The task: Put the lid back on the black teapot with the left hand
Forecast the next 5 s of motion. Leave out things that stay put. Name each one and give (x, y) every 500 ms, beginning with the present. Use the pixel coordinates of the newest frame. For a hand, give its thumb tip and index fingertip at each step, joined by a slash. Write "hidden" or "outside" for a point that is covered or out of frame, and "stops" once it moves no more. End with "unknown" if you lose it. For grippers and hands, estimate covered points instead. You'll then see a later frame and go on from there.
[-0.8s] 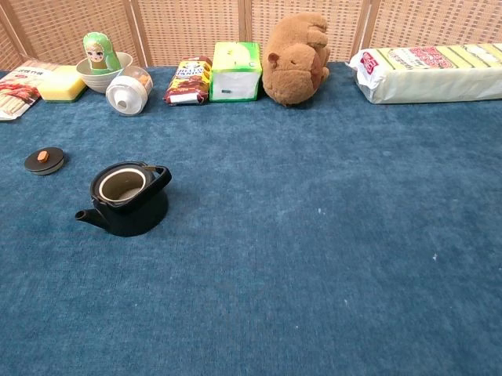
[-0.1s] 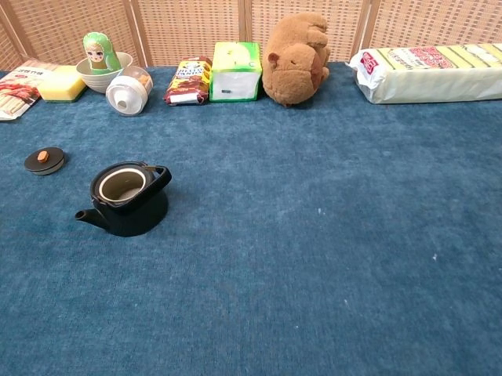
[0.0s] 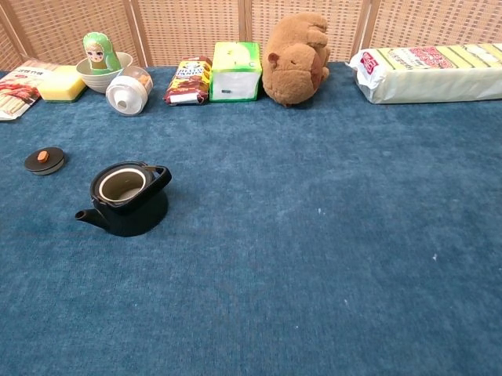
five-fingered robot hand: outside (0, 135)/(7, 105) (0, 149)/(22, 121) (8, 166)/(41, 138) (22, 169)/(55, 142) (29, 170)/(61, 144) (32, 172)/(63, 146) (32, 173)/(63, 146) (33, 173)/(64, 148) (35, 172)/(64, 147) (28, 171)/(59, 147)

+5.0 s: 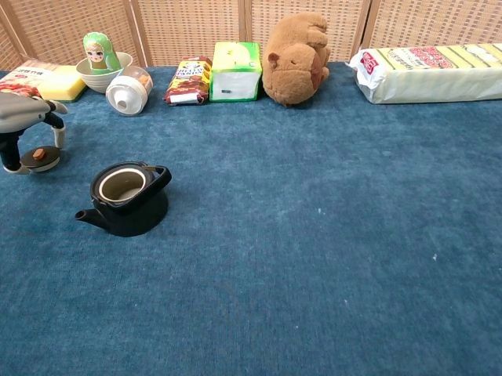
black teapot lid with orange knob: (41, 159) (36, 148) (56, 144) (73, 141) (87, 147) (103, 162) (117, 174) (118, 175) (117, 178) (122, 183) (122, 183)
five-fingered robot hand: (28, 171)/(59, 147) (24, 161)/(56, 136) (41, 157)/(77, 132) (56, 156)/(96, 129) (66, 162)/(112, 136) (80, 176)/(129, 151) (93, 187)/(143, 164) (95, 188)/(144, 164) (93, 189)/(143, 164) (91, 193)/(149, 155) (49, 162)/(125, 84)

